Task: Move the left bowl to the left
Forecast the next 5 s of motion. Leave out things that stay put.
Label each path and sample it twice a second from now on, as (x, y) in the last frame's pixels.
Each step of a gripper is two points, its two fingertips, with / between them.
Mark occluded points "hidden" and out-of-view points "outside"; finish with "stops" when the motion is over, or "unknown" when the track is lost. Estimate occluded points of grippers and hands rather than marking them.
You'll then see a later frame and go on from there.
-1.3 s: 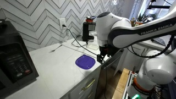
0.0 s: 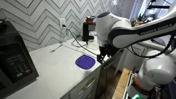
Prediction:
clear plastic bowl: (93, 45) (93, 45) (93, 45) (93, 45) (93, 45) (94, 45) (94, 45) (94, 45) (92, 40) (88, 36) (82, 34)
gripper: (108, 57)/(102, 63) (111, 51)/(103, 57) (109, 43)/(102, 46) (102, 40)/(96, 42) (101, 39)/(95, 42) (98, 42)/(93, 45) (96, 43)/(93, 46) (93, 44)/(92, 45) (92, 42)/(92, 42) (88, 34)/(88, 35) (82, 32)/(81, 32)

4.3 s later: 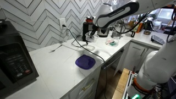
clear plastic bowl: (92, 37) (85, 35) (79, 32) (78, 32) (68, 33) (46, 38) (51, 46) (56, 54) (56, 58) (51, 58) (48, 63)
gripper: (91, 38)/(91, 38) (85, 32)/(85, 32) (81, 33)/(81, 33) (81, 33)/(81, 33) (71, 31)/(71, 32) (52, 40)/(52, 41) (66, 46)/(67, 46) (64, 51)/(65, 52) (61, 56)/(62, 57) (55, 57)/(56, 57) (52, 60)/(52, 61)

